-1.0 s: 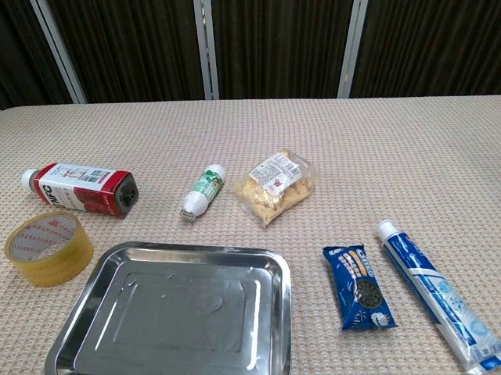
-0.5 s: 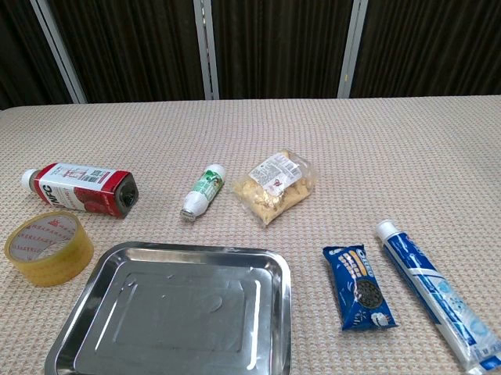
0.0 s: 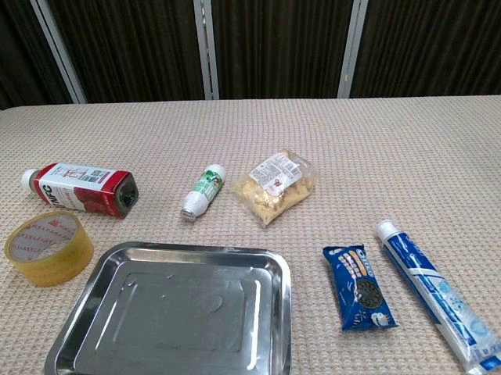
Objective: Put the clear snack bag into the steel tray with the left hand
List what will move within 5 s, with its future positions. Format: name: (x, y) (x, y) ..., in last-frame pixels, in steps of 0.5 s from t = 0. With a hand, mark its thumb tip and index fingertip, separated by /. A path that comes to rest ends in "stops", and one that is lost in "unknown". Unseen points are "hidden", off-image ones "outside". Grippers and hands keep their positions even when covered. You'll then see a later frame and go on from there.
clear snack bag: (275, 187) (275, 187) (275, 187) (275, 187) (275, 187) (279, 190) (291, 179) (290, 161) (230, 227) (209, 299) (209, 314)
left robot hand: outside outside (64, 194)/(117, 123) (197, 199)/(251, 128) (240, 199)/(282, 138) (262, 213)/(294, 161) (281, 200)/(306, 154) (271, 182)/(305, 131) (199, 248)/(258, 191) (167, 305)/(255, 221) (118, 257)/(178, 149)

